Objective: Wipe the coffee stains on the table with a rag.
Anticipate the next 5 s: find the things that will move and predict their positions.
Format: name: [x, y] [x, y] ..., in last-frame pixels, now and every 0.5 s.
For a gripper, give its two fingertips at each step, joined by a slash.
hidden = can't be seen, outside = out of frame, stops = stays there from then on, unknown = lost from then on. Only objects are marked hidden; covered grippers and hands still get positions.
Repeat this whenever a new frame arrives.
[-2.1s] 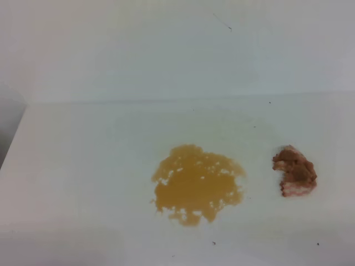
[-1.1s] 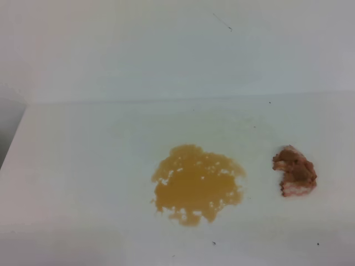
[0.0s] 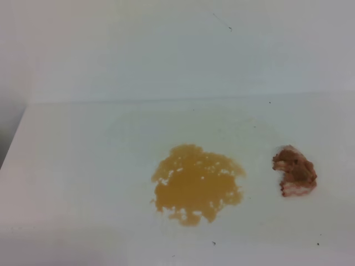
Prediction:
stained pink rag: [296, 171] [296, 171] [296, 171] [296, 171] [296, 171] [296, 171] [296, 171] [296, 171] [296, 171] [286, 169] [264, 170]
robot's right gripper: outside outside outside outside outside outside [326, 135]/[354, 127] [296, 156]/[334, 147] [292, 167]/[318, 162] [286, 159]/[291, 158] [258, 154]/[262, 152]

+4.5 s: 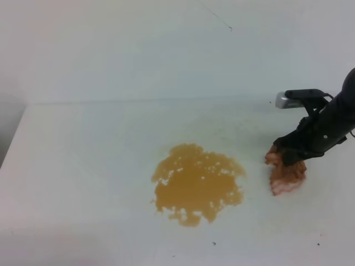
stained pink rag: [286, 169] [264, 170] [242, 170] [224, 179] [200, 186] [169, 191] [180, 198] [196, 190] [190, 203] [184, 215] [199, 196]
robot's right gripper: [286, 159]/[291, 158] [258, 154]/[262, 152] [242, 172]/[246, 171] [211, 187]/[214, 184] [194, 170]/[197, 168] [161, 190]/[164, 187] [182, 190]/[184, 187] [186, 163]/[189, 160] [174, 166]/[176, 162] [183, 206]/[186, 202] [212, 204]/[214, 202]

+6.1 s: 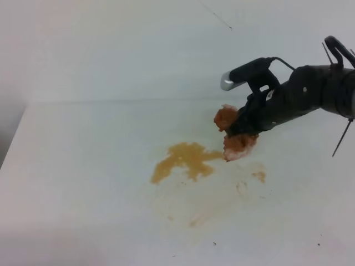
stained pink rag: [236, 132] [274, 174] [224, 162] [204, 155] [164, 167] [177, 172] [219, 157] [274, 142] [322, 151] [347, 179] [344, 190]
robot's right gripper: [247, 131]/[250, 129] [263, 172]/[266, 170] [224, 155]/[227, 154] [199, 149]/[202, 148] [162, 167]/[165, 166] [182, 176]/[184, 174] [236, 154]/[237, 153] [274, 124]/[274, 124] outside [350, 172]/outside outside

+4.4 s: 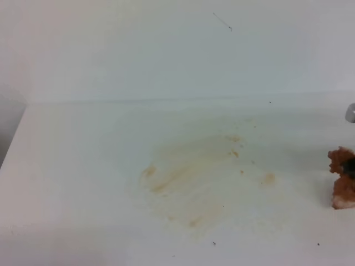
stained pink rag: [348, 177] [344, 188] [343, 192] stops
robot's right gripper: outside [348, 154]/outside outside outside outside outside outside outside outside outside outside

